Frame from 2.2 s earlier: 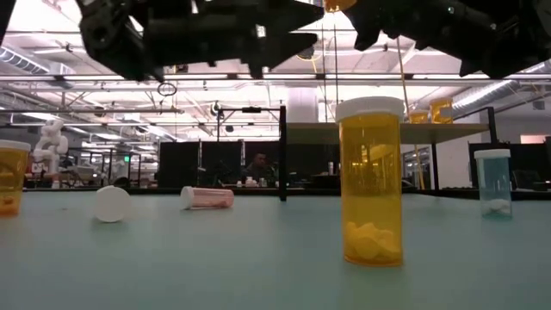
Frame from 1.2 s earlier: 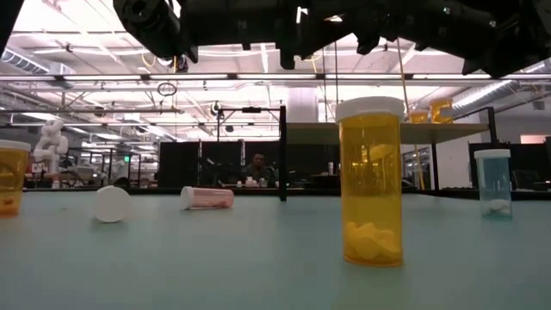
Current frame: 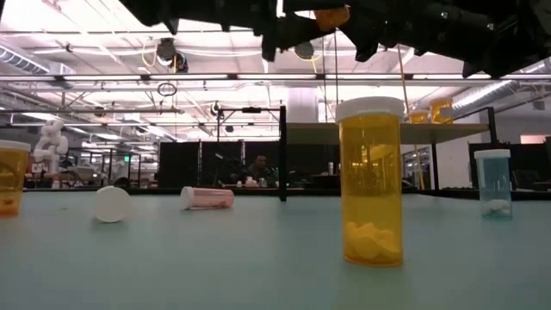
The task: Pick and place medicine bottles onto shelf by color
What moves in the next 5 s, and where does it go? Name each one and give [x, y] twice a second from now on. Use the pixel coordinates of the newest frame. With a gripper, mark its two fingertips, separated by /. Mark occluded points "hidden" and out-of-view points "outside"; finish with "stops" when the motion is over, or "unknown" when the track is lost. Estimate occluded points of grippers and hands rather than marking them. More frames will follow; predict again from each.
small amber pill bottle: [328, 9] [326, 13] [325, 17] [324, 18] [324, 21] [323, 24] [320, 35] [308, 79] [299, 99] [291, 109] [286, 115]
robot's left gripper: [335, 22]/outside [328, 24]/outside [328, 33]/[335, 8] [330, 45]/[337, 24] [343, 51]/[352, 29] [343, 51]/[351, 34] [343, 54]/[350, 39] [324, 109]/[329, 102] [314, 125]/[317, 122] [312, 129]/[313, 128] [305, 138]/[307, 137]
robot's right gripper: outside/[321, 13] [328, 1]/[320, 18] [327, 4]/[320, 21] [327, 3]/[320, 21] [326, 7]/[319, 25] [324, 15]/[318, 32] [324, 16]/[317, 36] [341, 38]/[336, 69] [315, 52]/[314, 74] [292, 77]/[291, 96] [280, 89]/[280, 102]

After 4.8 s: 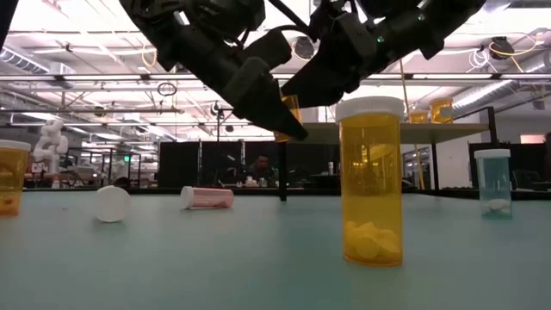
small amber pill bottle: [286, 115] [285, 115] [294, 102] [323, 77] [359, 77] [385, 91] [402, 101] [410, 107] [405, 109] [399, 110] [399, 110]
robot's left gripper: [306, 137]/[307, 136] [305, 138]/[307, 137] [306, 126]/[309, 123] [290, 107]/[294, 103] [284, 114]/[288, 111] [289, 107]/[295, 103] [288, 108]/[292, 105] [288, 108]/[292, 105] [288, 108]/[293, 105] [288, 108]/[292, 105] [284, 114]/[287, 112]
robot's right gripper: [282, 91]/[282, 106] [280, 91]/[280, 101] [288, 80]/[287, 90] [321, 56]/[317, 68] [354, 62]/[358, 66] [377, 79]/[390, 80] [399, 87]/[416, 87] [399, 97]/[418, 98] [391, 103]/[408, 105] [388, 102]/[409, 104] [381, 82]/[408, 86]

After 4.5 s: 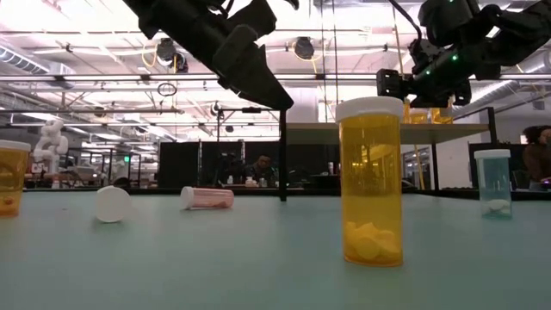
robot's left gripper: [288, 108]/[292, 105] [284, 114]/[287, 112] [276, 121]/[280, 117] [270, 101]/[274, 83] [192, 105]/[157, 73] [92, 110]/[48, 69] [106, 96]/[53, 59] [120, 95]/[48, 65] [121, 152]/[39, 146] [122, 190]/[73, 199] [147, 187]/[101, 196]
robot's right gripper: [388, 102]/[409, 104] [381, 82]/[408, 86] [369, 59]/[388, 67] [371, 15]/[377, 40] outside outside outside outside outside stops

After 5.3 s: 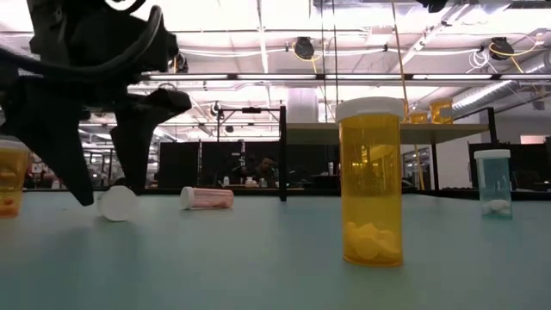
pale yellow pill bottle with white cap: [116, 203] [101, 204] [145, 172] [219, 90] hidden hidden hidden hidden hidden hidden hidden
robot's left gripper: [138, 195]/[88, 206] [134, 216]/[87, 230] [161, 193]/[144, 199] [291, 12]/[283, 11] outside outside outside outside outside outside outside

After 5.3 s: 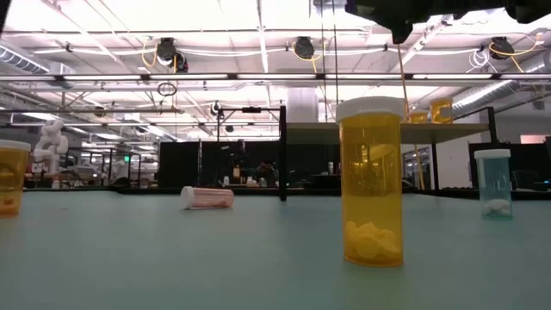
pale yellow pill bottle with white cap: hidden [359, 5] [358, 9] [357, 14] [354, 16] [351, 21] [350, 20] [350, 23] [351, 26] [351, 28] [347, 35]
robot's left gripper: outside [338, 6]/outside [343, 20]/outside [344, 23]/[352, 3] [345, 21]/[350, 7] [348, 18]/[353, 5] [345, 19]/[346, 8] [349, 16]/[350, 6] [349, 14]/[350, 8] [349, 13]/[349, 8] [342, 26]/[344, 22]
robot's right gripper: outside/[345, 8] [349, 26]/[348, 34] [352, 39]/[351, 47] [349, 34]/[348, 40] [342, 32]/[341, 38] [339, 40]/[338, 46] [338, 42]/[338, 47] [338, 41]/[337, 47] [338, 41]/[337, 47] [347, 19]/[346, 37] [397, 40]/[400, 53]

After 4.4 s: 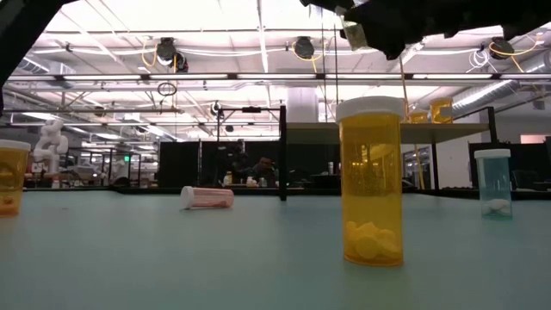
pale yellow pill bottle with white cap: [351, 27] [348, 34] [344, 35] [340, 29] [335, 22] [330, 24] [325, 39] [321, 53] [319, 60] [322, 58] [323, 57]
robot's left gripper: [349, 14]/[350, 7] [344, 23]/[345, 19] [348, 22]/[350, 21] [351, 12]/[354, 13] [340, 11]/[344, 13] [327, 28]/[330, 28] [324, 54]/[324, 53] [317, 56]/[314, 54] [322, 48]/[319, 46] [323, 46]/[320, 43] [324, 45]/[321, 41]
robot's right gripper: [342, 18]/[340, 34] [391, 41]/[395, 53] [416, 73]/[416, 79] [431, 90]/[427, 96] [412, 50]/[408, 54] [404, 14]/[412, 17] [375, 13]/[392, 16] [332, 31]/[340, 45] [317, 62]/[322, 78] [315, 54]/[317, 66] [315, 52]/[315, 59]

